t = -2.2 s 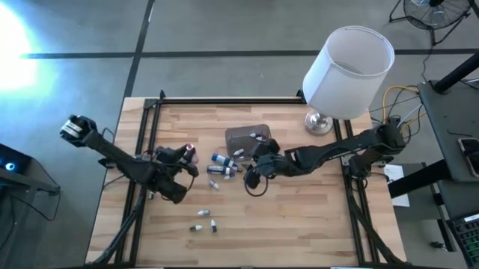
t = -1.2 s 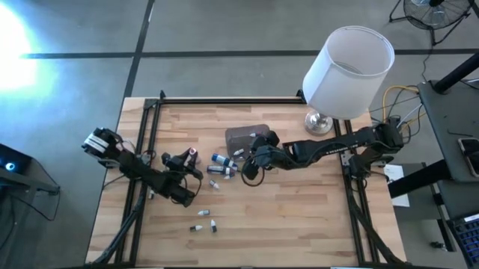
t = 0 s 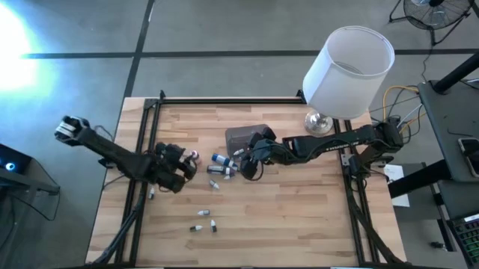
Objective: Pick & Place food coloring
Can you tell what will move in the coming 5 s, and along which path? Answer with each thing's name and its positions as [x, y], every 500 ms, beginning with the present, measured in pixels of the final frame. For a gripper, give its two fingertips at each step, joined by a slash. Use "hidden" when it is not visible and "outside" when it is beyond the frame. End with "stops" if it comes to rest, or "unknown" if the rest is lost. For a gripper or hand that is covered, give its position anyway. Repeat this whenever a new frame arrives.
robot's left gripper: [186, 149]/[192, 154] [185, 149]/[191, 153] [194, 151]/[195, 159] [199, 148]/[196, 156] [196, 151]/[194, 159] [196, 148]/[194, 156] [197, 148]/[195, 156] [197, 151]/[195, 158] [196, 150]/[195, 154] [224, 133]/[224, 137] [245, 129]/[246, 133]
robot's right gripper: [239, 154]/[245, 145] [246, 157]/[252, 149] [246, 160]/[252, 152] [247, 160]/[253, 151] [249, 160]/[254, 151] [250, 161]/[255, 152] [250, 161]/[255, 152] [250, 161]/[255, 152] [251, 161]/[256, 151] [265, 148]/[272, 139] [277, 146]/[285, 137]

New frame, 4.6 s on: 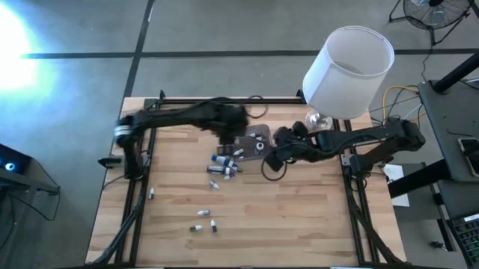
large blue food coloring bottle: [224, 161] [224, 161] [224, 161] [224, 161] [224, 161] [224, 161] [224, 166] [224, 173] [228, 176] stops
large purple food coloring bottle: [220, 170] [220, 170] [220, 170] [220, 170] [220, 170] [220, 170] [220, 175] [219, 181] [219, 183] stops
small blue food coloring bottle: [214, 184] [214, 184] [214, 184] [214, 184] [214, 184] [214, 184] [221, 189] [230, 195] [234, 210] [234, 223] [234, 225]
small green food coloring bottle: [237, 168] [237, 168] [237, 168] [237, 168] [237, 168] [237, 168] [241, 174] [245, 181] [252, 188] [258, 192] hidden
small white-capped food coloring bottle: [229, 176] [229, 176] [229, 176] [229, 176] [229, 176] [229, 176] [224, 182] [217, 189] [214, 191] stops
robot's left gripper: [231, 132]/[231, 136] [247, 130]/[247, 133] [249, 136]/[249, 141] [249, 131]/[249, 137] [227, 138]/[228, 145] [220, 155]/[219, 162] [219, 155]/[218, 161] [218, 168]/[217, 174] [223, 171]/[224, 177] [218, 171]/[219, 178] [206, 167]/[209, 174]
robot's right gripper: [269, 146]/[276, 138] [280, 146]/[287, 138] [286, 147]/[294, 139] [284, 146]/[292, 139] [285, 146]/[292, 139] [282, 152]/[289, 144] [275, 156]/[281, 149] [272, 157]/[278, 149] [260, 181]/[264, 172] [261, 200]/[260, 189] [257, 198]/[253, 188]

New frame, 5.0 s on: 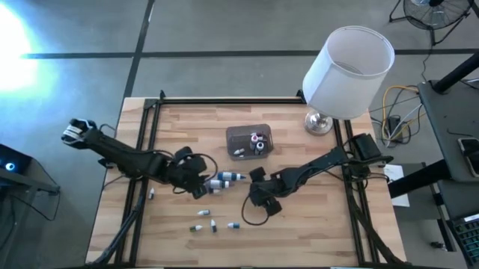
small blue food coloring bottle: [234, 225] [234, 225] [234, 225] [234, 225] [234, 225] hidden hidden hidden hidden hidden [233, 151]
small white-capped food coloring bottle: [239, 152] [239, 152] [239, 151] [239, 151] [239, 151] [239, 152] [239, 152] [239, 152] [239, 152] [244, 152] [250, 152]
robot's left gripper: [206, 167]/[209, 174] [199, 171]/[203, 177] [194, 172]/[198, 178] [194, 171]/[199, 177] [194, 173]/[197, 179] [190, 187]/[192, 194] [186, 193]/[187, 201] [184, 193]/[186, 200] [184, 191]/[187, 198] [186, 187]/[189, 194] [183, 205]/[184, 212]
robot's right gripper: [257, 198]/[253, 188] [257, 195]/[255, 190] [244, 169]/[245, 165] [246, 135]/[248, 131] [252, 195]/[250, 186] [232, 225]/[231, 215] [226, 229]/[227, 220] [234, 225]/[234, 219] [234, 192]/[234, 191] [242, 147]/[244, 141] [242, 189]/[242, 176]

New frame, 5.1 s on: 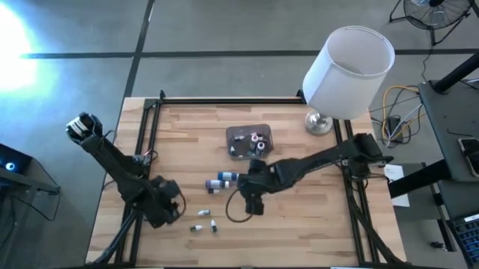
small white-capped food coloring bottle: [204, 212] [204, 212] [204, 212] [204, 212] [208, 210] [221, 172] [238, 142] [244, 139] stops
robot's left gripper: [176, 199]/[179, 205] [188, 208]/[189, 215] [196, 208]/[196, 216] [203, 212]/[203, 219] [206, 210]/[207, 212] [221, 182]/[221, 183] [232, 128]/[234, 131] [195, 148]/[197, 157] [149, 177]/[155, 184] [147, 191]/[150, 199] [148, 197]/[148, 206]
robot's right gripper: [244, 194]/[246, 181] [225, 210]/[228, 198] [222, 206]/[225, 194] [226, 205]/[229, 194] [231, 204]/[235, 193] [260, 182]/[266, 175] [269, 177]/[275, 171] [262, 173]/[268, 166] [246, 171]/[250, 164] stops

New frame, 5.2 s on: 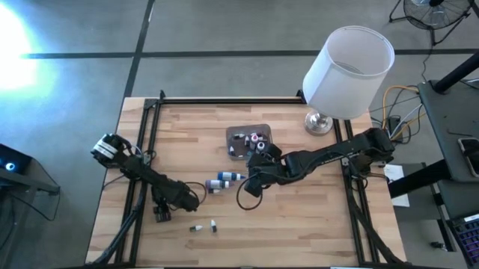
small white-capped food coloring bottle: hidden hidden hidden [163, 198] hidden hidden hidden [214, 149] [239, 140] [239, 144] [239, 140]
robot's left gripper: [154, 199]/[155, 208] [182, 181]/[185, 190] [177, 180]/[183, 185] [177, 181]/[179, 189] [169, 194]/[169, 203] [165, 197]/[165, 206] [172, 195]/[173, 198] [214, 148]/[216, 150] [239, 136]/[241, 138] [219, 160]/[220, 169] [195, 208]/[195, 218]
robot's right gripper: [249, 170]/[253, 164] [249, 173]/[253, 167] [250, 173]/[254, 167] [252, 174]/[256, 168] [254, 174]/[257, 169] [254, 173]/[258, 168] [254, 174]/[258, 169] [259, 154]/[263, 150] [264, 154]/[268, 149] [261, 179]/[263, 173] [244, 201]/[245, 195]

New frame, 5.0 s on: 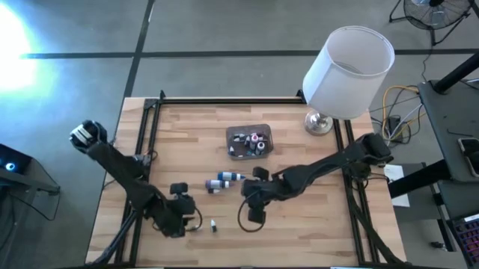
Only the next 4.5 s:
small olive food coloring bottle: [196, 228] hidden hidden hidden hidden hidden hidden hidden hidden [234, 134]
robot's left gripper: [195, 208]/[195, 218] [201, 223]/[201, 232] [200, 224]/[201, 232] [203, 218]/[203, 220] [200, 214]/[200, 215] [196, 217]/[192, 222] [196, 223]/[192, 227] [198, 221]/[194, 225] [197, 219]/[196, 220] [227, 151]/[227, 152]
robot's right gripper: [244, 201]/[245, 195] [259, 210]/[260, 204] [262, 209]/[264, 203] [269, 202]/[271, 196] [278, 192]/[280, 186] [279, 193]/[282, 188] [278, 193]/[281, 188] [278, 194]/[282, 189] stops

